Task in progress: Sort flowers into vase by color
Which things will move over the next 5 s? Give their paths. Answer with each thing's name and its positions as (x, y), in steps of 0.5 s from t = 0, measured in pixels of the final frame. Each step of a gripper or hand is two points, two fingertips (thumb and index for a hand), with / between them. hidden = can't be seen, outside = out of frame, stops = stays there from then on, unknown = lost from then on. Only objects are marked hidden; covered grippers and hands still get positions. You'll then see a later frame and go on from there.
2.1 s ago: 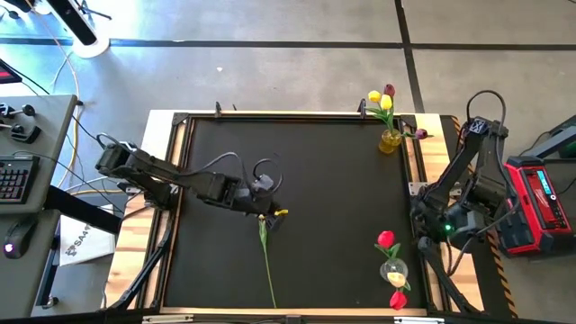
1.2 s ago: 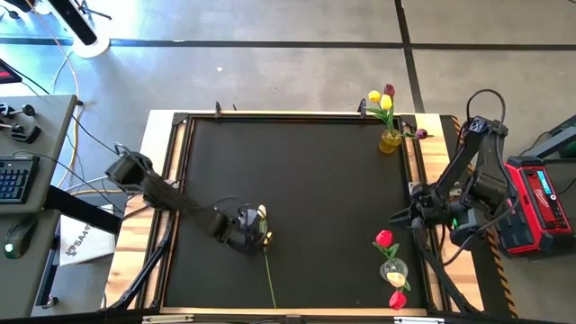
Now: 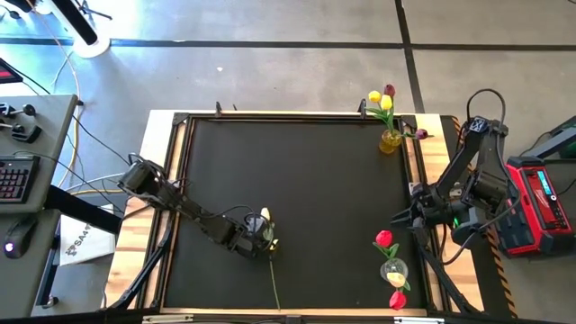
cream tulip with green stem: (270, 250) (275, 241) (293, 215) (313, 185) (335, 187) (340, 200) (344, 199) (360, 197) (376, 212) (391, 226) (393, 232)
left gripper: (273, 249)/(269, 252) (276, 239)/(273, 242) (292, 220)/(290, 223) (313, 193)/(312, 196) (335, 197)/(335, 199) (337, 210)/(337, 213) (336, 210)/(335, 214) (331, 204)/(329, 210) (330, 198)/(328, 205) (328, 193)/(328, 199) (328, 188)/(328, 194)
right gripper: (392, 217)/(391, 223) (388, 213)/(387, 219) (388, 202)/(388, 208) (373, 186)/(373, 195) (345, 191)/(345, 204) (337, 193)/(337, 204) (342, 197)/(342, 201) (358, 195)/(358, 197) (376, 208)/(376, 211) (393, 222)/(393, 224) (395, 226)/(396, 228)

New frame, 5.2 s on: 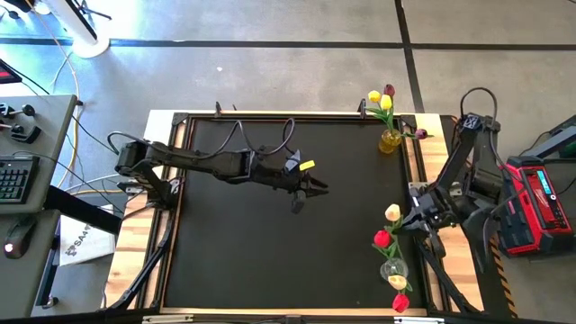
cream tulip with green stem: (393, 234) (395, 237) (400, 226) (395, 237) (395, 248) (393, 254) stops
left gripper: (328, 186)/(328, 192) (328, 186)/(328, 192) (328, 186)/(328, 192) (328, 187)/(328, 192) (328, 187)/(329, 192) (329, 187)/(330, 192) (321, 179)/(322, 183) (311, 153)/(311, 157) (300, 123)/(300, 127) (294, 132)/(294, 135) (283, 142)/(283, 145)
right gripper: (396, 227)/(397, 229) (396, 230)/(397, 233) (399, 221)/(400, 224) (396, 229)/(398, 232) (399, 239)/(403, 246) (408, 250)/(412, 261) (403, 216)/(405, 225) (381, 187)/(382, 192) (356, 161)/(356, 163) stops

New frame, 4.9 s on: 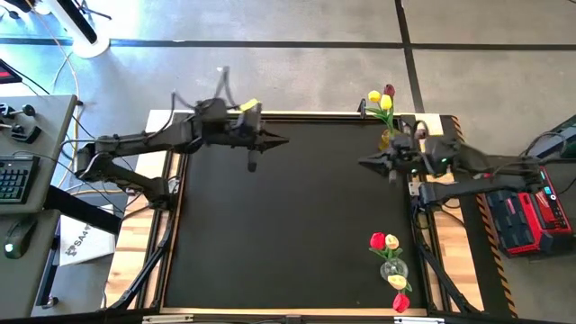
left gripper: (290, 139)/(290, 141) (264, 157)/(264, 159) (266, 173)/(266, 176) (262, 172)/(262, 174) (257, 171)/(257, 173) (248, 159)/(248, 161) (241, 159)/(241, 160) (239, 162)/(239, 164) (236, 163)/(236, 165) (236, 166)/(236, 168) (235, 170)/(235, 172)
right gripper: (357, 160)/(358, 163) (359, 165)/(359, 167) (356, 170)/(356, 172) (359, 175)/(359, 176) (361, 179)/(361, 181) (372, 170)/(372, 172) (375, 168)/(375, 170) (371, 173)/(371, 175) (369, 176)/(369, 178) (367, 177)/(367, 179) (366, 181)/(366, 183)

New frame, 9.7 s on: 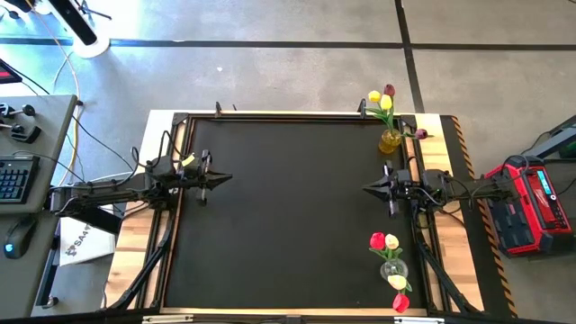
human hand: outside outside outside outside outside outside (0, 253)/(8, 239) (1, 245)/(14, 227) (1, 238)/(18, 218) stops

